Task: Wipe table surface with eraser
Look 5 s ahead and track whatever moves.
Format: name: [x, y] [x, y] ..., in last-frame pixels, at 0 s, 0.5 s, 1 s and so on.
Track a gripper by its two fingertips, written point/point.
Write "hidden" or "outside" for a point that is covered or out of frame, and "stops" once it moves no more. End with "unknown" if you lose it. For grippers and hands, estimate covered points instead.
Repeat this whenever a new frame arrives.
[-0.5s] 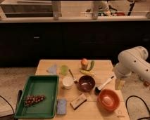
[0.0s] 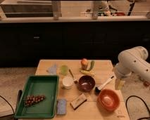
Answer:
robot's right gripper: [117, 87]/[113, 70] [117, 87]/[113, 70] [117, 88]/[113, 71] [116, 93]/[111, 75] [114, 97]/[107, 79] [111, 99]/[103, 81] [108, 102]/[99, 84] [104, 104]/[95, 85] [102, 106]/[92, 87] [97, 107]/[87, 89] [95, 108]/[84, 90]

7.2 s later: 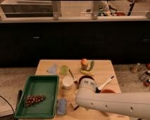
robot's right gripper: [88, 107]/[76, 91] [87, 107]/[75, 91] [88, 107]/[76, 92] [87, 107]/[75, 92] [85, 105]/[74, 90] [84, 105]/[73, 90] [84, 105]/[73, 91] [84, 106]/[74, 92] [84, 107]/[75, 92] [84, 106]/[74, 92] [80, 102]/[76, 97]

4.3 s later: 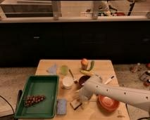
wooden board eraser: [79, 102] [79, 102] [79, 101] [80, 102] [80, 103] [81, 104] [84, 104] [84, 101] [83, 101] [81, 105] [80, 107]
robot's right gripper: [84, 106]/[75, 92] [81, 104]/[75, 95] [79, 100]/[78, 98] [80, 99]/[79, 98] [80, 100]/[79, 99] [79, 101]/[79, 100] [83, 102]/[82, 101] [86, 99]/[85, 98] [81, 97]/[81, 96] [77, 100]/[76, 99] [80, 104]/[79, 103]

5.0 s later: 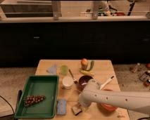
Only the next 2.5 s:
wooden board eraser: [80, 107] [83, 104] [82, 99] [77, 100] [79, 103] [82, 106]
robot's right gripper: [80, 104]/[79, 103] [84, 101]/[83, 101] [82, 96]/[82, 95] [77, 98]/[76, 97] [77, 103]/[77, 102] [82, 105]/[82, 104]

